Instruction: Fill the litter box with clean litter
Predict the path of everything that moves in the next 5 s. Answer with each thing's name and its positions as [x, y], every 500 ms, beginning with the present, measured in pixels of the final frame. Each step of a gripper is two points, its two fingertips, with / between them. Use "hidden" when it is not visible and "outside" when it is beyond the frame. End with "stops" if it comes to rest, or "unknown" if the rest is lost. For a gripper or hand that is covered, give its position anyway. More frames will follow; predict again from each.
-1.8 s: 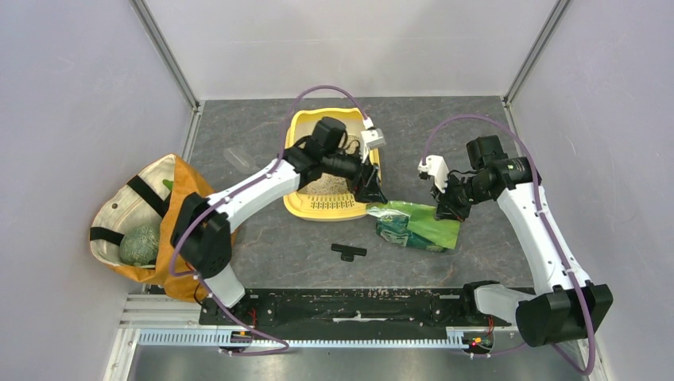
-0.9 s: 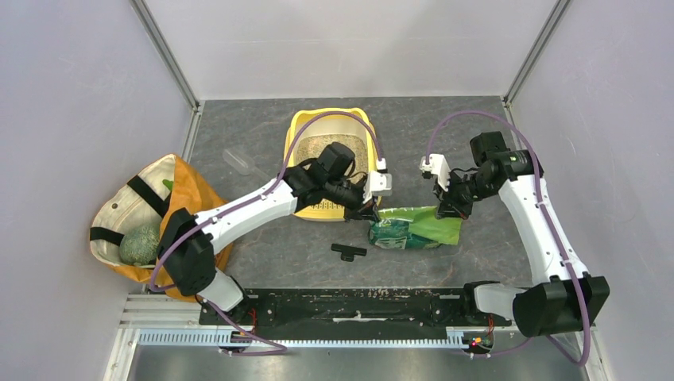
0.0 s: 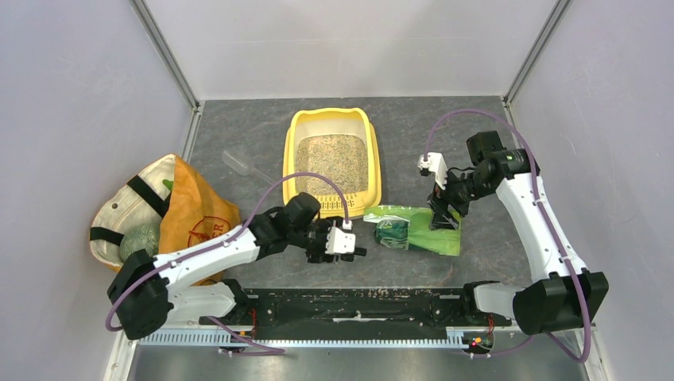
black bag clip: [349, 252] [349, 252] [355, 243] [365, 231] [374, 224] [378, 221] stops
robot's left gripper: [339, 235]/[337, 257] [349, 246]/[345, 262] [352, 248]/[352, 248] [362, 210]/[362, 210] [370, 216]/[370, 216] [373, 210]/[373, 214] [362, 192]/[362, 214] [375, 203]/[376, 220] [376, 207]/[377, 222] stops
robot's right gripper: [430, 227]/[435, 205] [426, 219]/[433, 197] [423, 212]/[432, 188] [416, 215]/[419, 190] [397, 227]/[397, 210] [390, 220]/[390, 220] stops

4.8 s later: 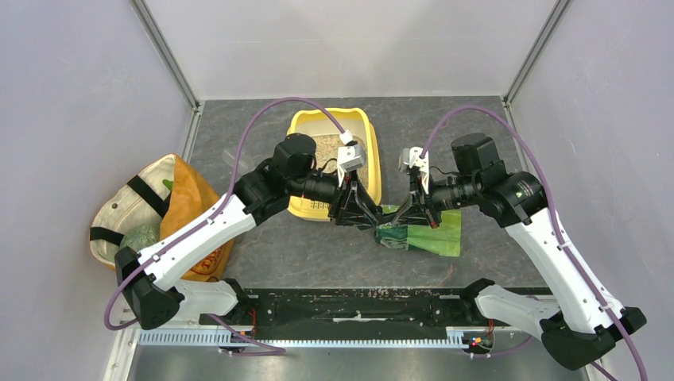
green litter bag: [416, 229] [416, 229] [416, 229] [416, 229] [416, 230] [416, 230] [416, 230] [416, 231] [417, 230] [432, 203] [443, 165]
black bag clip: [378, 220] [377, 212] [373, 204] [373, 202] [375, 204] [381, 209] [387, 213] [389, 215] [392, 208] [411, 172] [425, 131]
robot's left gripper: [377, 208]/[378, 221] [376, 212]/[376, 212] [370, 200]/[370, 200] [372, 192]/[372, 192] [373, 201]/[373, 201] [381, 206]/[381, 206] [388, 210]/[388, 210] [390, 212]/[390, 212] [385, 199]/[386, 218] [369, 176]/[374, 198] [347, 162]/[357, 178]
robot's right gripper: [392, 219]/[392, 219] [394, 230]/[397, 208] [417, 210]/[428, 189] [431, 213]/[438, 197] [434, 216]/[436, 209] [434, 214]/[434, 214] [434, 215]/[434, 215] [434, 215]/[434, 215] [436, 214]/[436, 214] [461, 201]/[461, 201] [459, 143]/[459, 143]

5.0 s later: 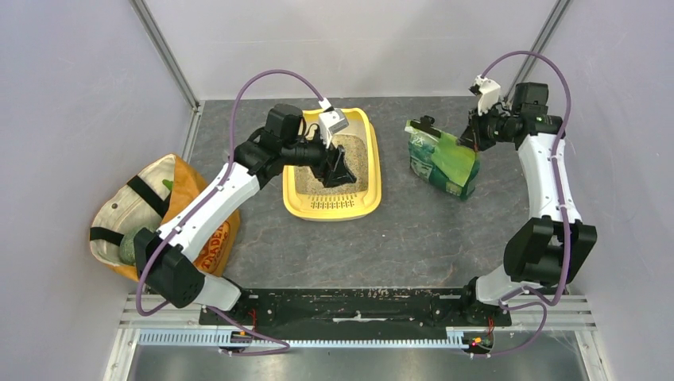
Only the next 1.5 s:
robot's left gripper: [346, 163]/[356, 178] [331, 157]/[343, 171] [318, 148]/[336, 163] [267, 136]/[290, 142]
robot's right gripper: [458, 142]/[458, 142] [445, 157]/[456, 151] [445, 150]/[468, 137] [452, 109]/[480, 98]

